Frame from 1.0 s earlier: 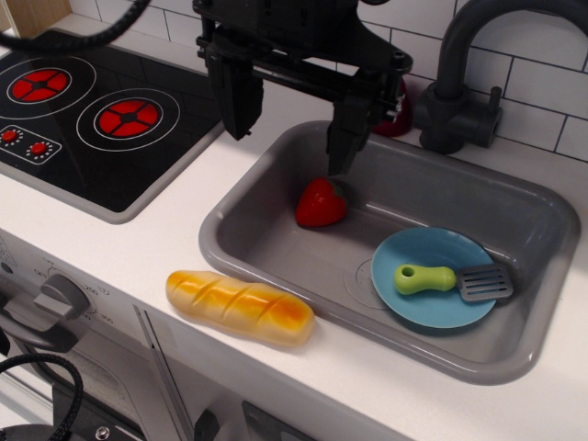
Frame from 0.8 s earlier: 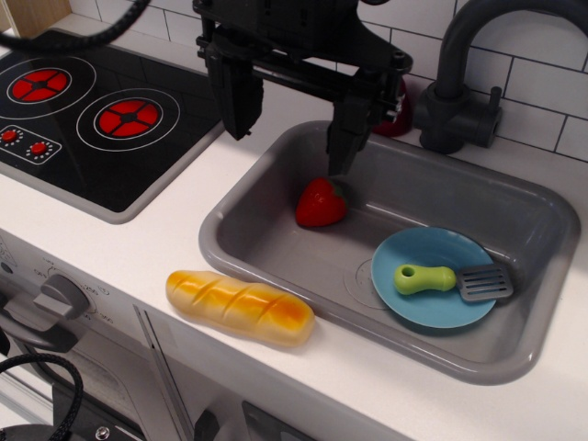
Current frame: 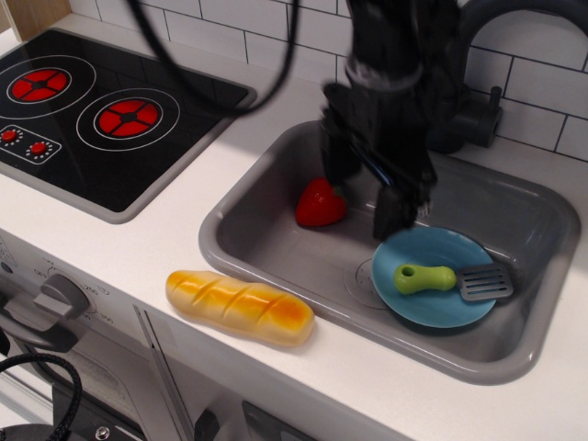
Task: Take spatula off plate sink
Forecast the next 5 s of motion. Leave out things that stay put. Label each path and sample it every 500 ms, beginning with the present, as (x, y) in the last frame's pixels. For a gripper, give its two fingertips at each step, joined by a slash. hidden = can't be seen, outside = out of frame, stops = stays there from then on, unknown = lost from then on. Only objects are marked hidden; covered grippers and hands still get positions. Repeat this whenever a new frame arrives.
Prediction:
spatula with green handle: (454, 281) (454, 281) (454, 281) (453, 280) (453, 277) (446, 268) (419, 219) (368, 226) (329, 236) (310, 265) (326, 268)
black robot gripper: (337, 180)/(386, 238) (362, 209)/(398, 268) (382, 220)/(415, 277) (390, 234)/(422, 289) (402, 254)/(430, 299) (410, 267)/(426, 293) (389, 232)/(409, 254) (342, 254)/(375, 266) (318, 273)/(354, 266) (322, 292)/(347, 273) (338, 293)/(361, 274)

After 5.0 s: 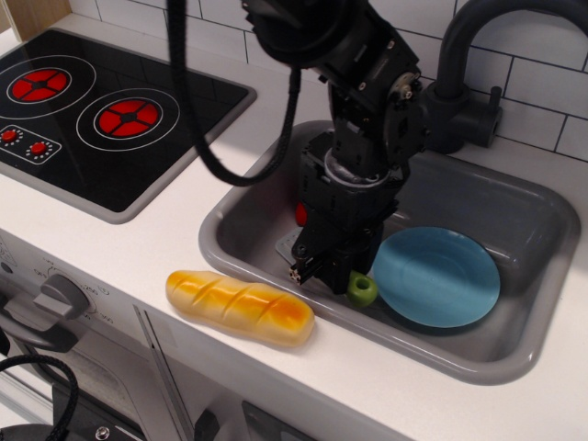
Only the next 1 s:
spatula with green handle: (326, 268) (325, 282) (324, 290)
black robot gripper: (338, 293)/(361, 274) (327, 297)/(365, 275) (311, 290)/(368, 260)

